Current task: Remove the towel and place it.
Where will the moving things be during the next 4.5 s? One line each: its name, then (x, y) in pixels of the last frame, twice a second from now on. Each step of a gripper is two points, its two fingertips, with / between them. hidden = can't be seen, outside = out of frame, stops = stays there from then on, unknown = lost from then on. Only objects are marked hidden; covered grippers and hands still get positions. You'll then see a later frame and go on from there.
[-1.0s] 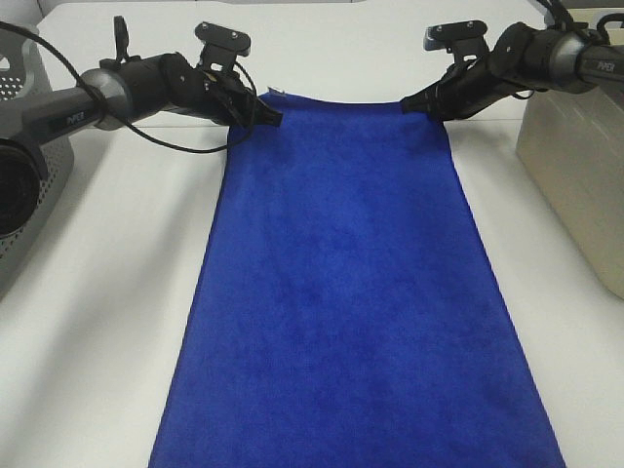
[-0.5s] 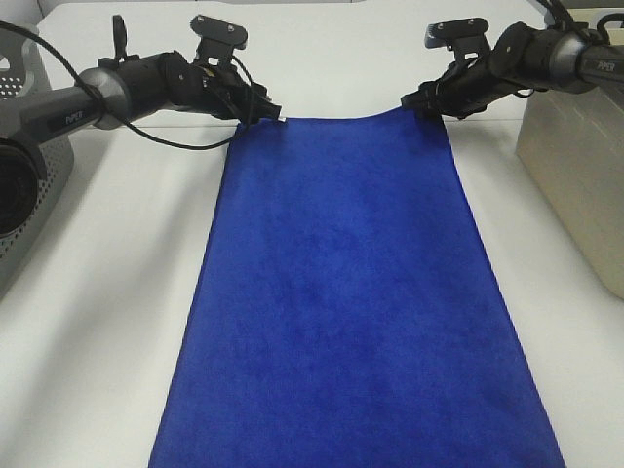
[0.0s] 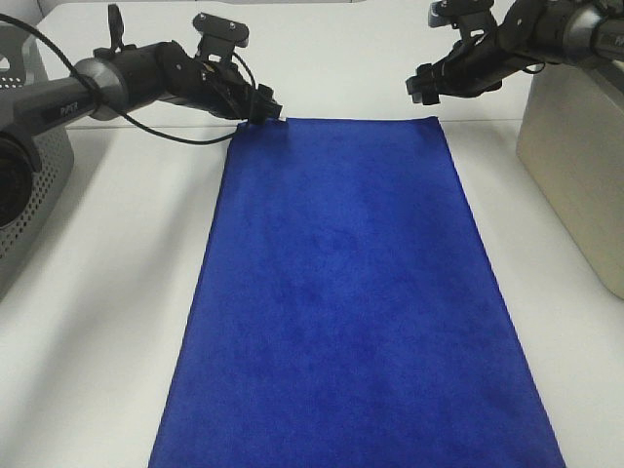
left gripper: (280, 113)/(259, 121) (250, 123)/(204, 114) (214, 77)/(156, 68) outside outside outside outside outside outside outside
right gripper: (411, 97)/(428, 103) (435, 83)/(483, 75) (465, 40)/(521, 36) outside outside outside outside outside outside outside

